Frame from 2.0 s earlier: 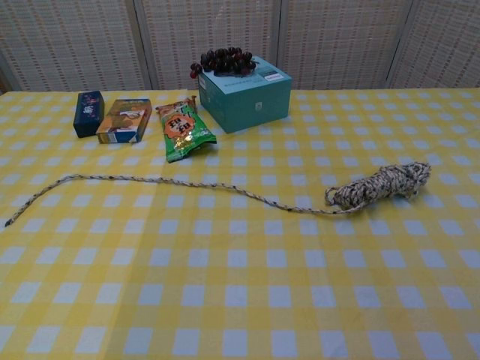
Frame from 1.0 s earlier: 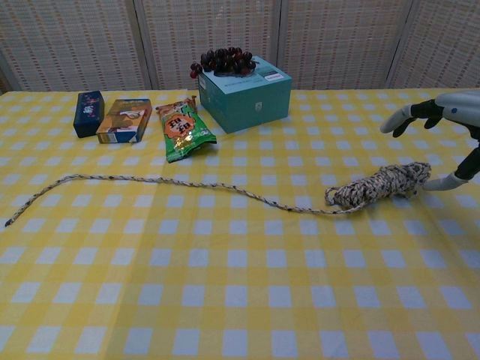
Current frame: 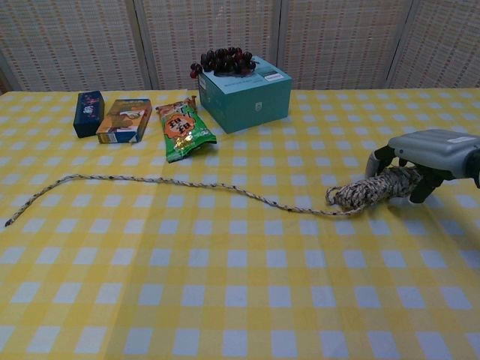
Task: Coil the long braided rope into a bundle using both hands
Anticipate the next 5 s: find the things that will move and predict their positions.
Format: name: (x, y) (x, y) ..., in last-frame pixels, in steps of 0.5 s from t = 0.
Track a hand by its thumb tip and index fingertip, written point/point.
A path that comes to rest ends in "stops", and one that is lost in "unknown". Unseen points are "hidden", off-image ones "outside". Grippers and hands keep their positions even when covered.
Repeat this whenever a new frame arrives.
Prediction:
braided rope: (306, 191) (303, 184) (302, 166) (304, 156) (303, 156) (303, 155) (305, 159) (307, 160) (308, 161) (311, 161) (305, 146)
left robot hand: outside outside outside (41, 149)/(61, 124) (63, 161)/(74, 145) (75, 173)/(81, 160) (78, 181)/(82, 169) (80, 181)/(83, 173) (79, 180)/(80, 175) (80, 181)/(79, 176) (67, 159)/(65, 154)
right robot hand: (390, 200)/(369, 178) (385, 187)/(373, 169) (383, 160)/(372, 139) (387, 145)/(376, 125) (385, 144)/(375, 124) (385, 143)/(374, 124) (384, 148)/(374, 128) (386, 150)/(377, 130) (388, 151)/(379, 131) (390, 151)/(381, 132) (386, 135)/(379, 115)

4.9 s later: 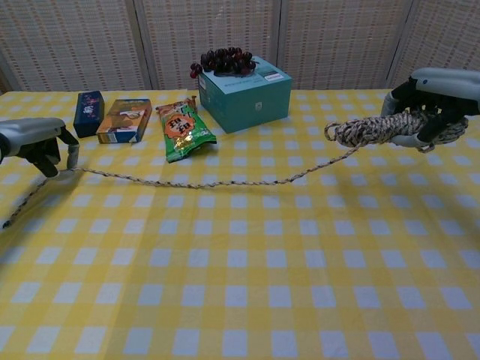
braided rope: (311, 151) (283, 126) (226, 93) (202, 78) (175, 77) (158, 80) (153, 76) (206, 41) (235, 25) (184, 21) (138, 22)
left robot hand: (73, 173)/(71, 169) (42, 101)/(40, 94) outside outside outside outside outside outside (78, 11)/(74, 7) (47, 48)/(41, 40) (29, 65)/(23, 57)
right robot hand: (391, 139)/(383, 119) (363, 119)/(360, 97) (304, 92)/(307, 68) (240, 74)/(246, 48) (198, 78)/(202, 50) (167, 85)/(171, 55) (163, 85)/(165, 49) (203, 39)/(206, 7) (241, 0)/(244, 0) outside outside

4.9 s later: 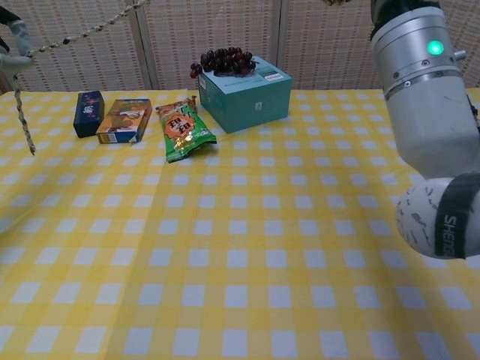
braided rope: (139, 22) (135, 22) (181, 32) (206, 33) (203, 31) (173, 40) (142, 51) (148, 43) (198, 26) (176, 32) (71, 52)
left robot hand: (33, 62)/(27, 55) (14, 75)/(9, 67) (15, 24)/(10, 19) outside outside outside outside outside outside (89, 19)/(84, 16) (63, 55)/(56, 47)
right robot hand: outside outside (278, 0)/(282, 0) (249, 6)/(253, 0) (215, 27)/(220, 1) (183, 52)/(186, 15) (156, 68)/(160, 28) (153, 58)/(161, 18) (186, 23)/(194, 0) (226, 0)/(233, 0) outside

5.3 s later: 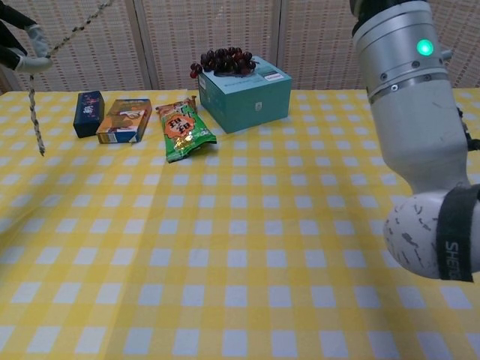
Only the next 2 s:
braided rope: (60, 56) (93, 59) (218, 67) (333, 71) (325, 84)
left robot hand: (51, 64)/(44, 56) (50, 66)/(53, 44) (45, 72)/(64, 29) outside outside
right robot hand: outside outside outside (334, 0)/(338, 0) (352, 0)/(356, 0)

